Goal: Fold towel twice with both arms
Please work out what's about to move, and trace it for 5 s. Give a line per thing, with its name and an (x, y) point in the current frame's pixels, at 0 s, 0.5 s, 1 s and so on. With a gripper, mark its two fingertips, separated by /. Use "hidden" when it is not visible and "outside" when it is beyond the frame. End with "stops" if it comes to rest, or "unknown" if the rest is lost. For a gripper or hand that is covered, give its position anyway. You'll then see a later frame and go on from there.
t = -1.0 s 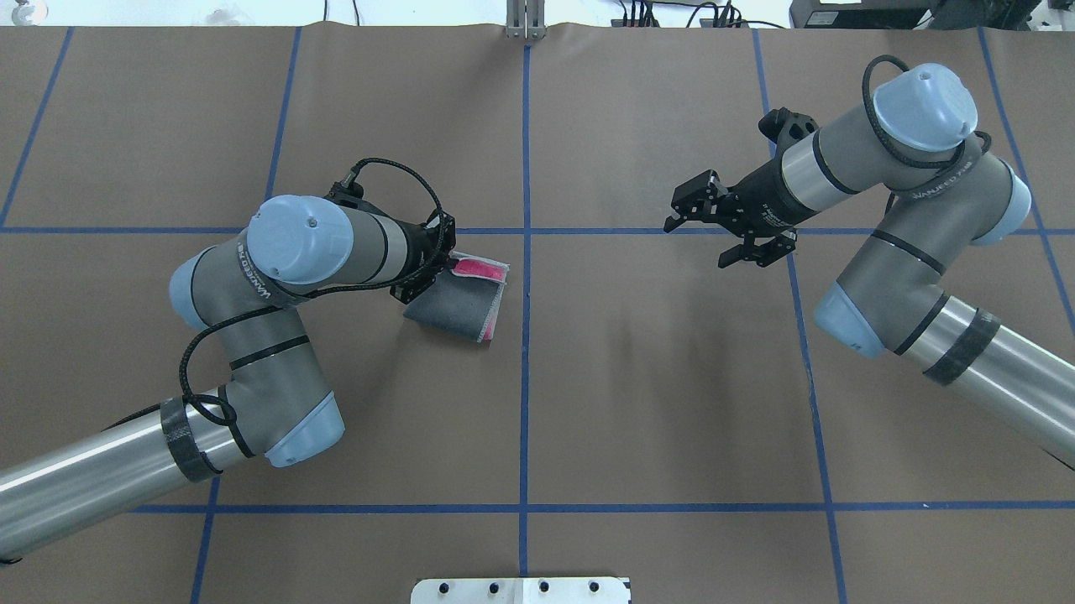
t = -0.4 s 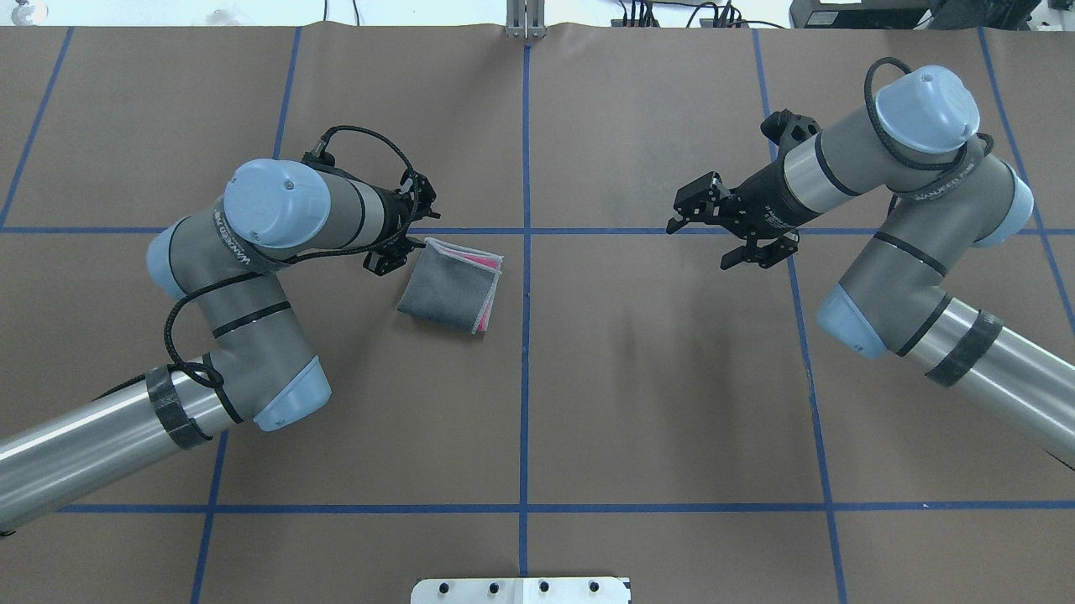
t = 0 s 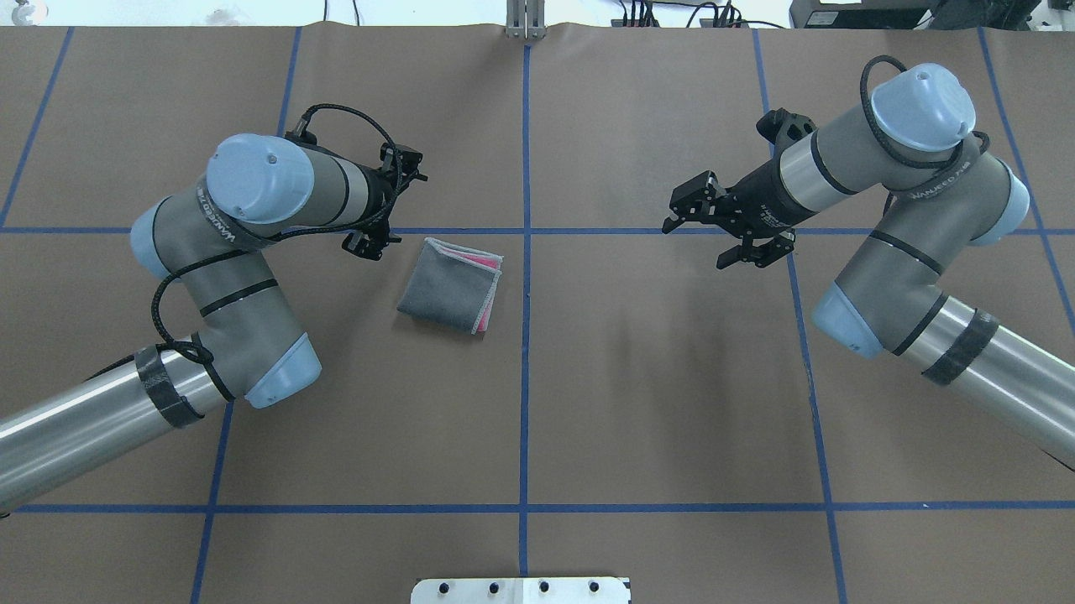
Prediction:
robot's left gripper: (396, 235)/(421, 181) (360, 205)/(396, 153) (229, 132)/(280, 93) (40, 116)/(106, 110) outside outside outside outside outside stops
robot's right gripper: (666, 230)/(716, 262) (662, 219)/(712, 252) (723, 168)/(776, 196) (867, 147)/(932, 146) (1034, 144)/outside outside outside outside outside outside outside

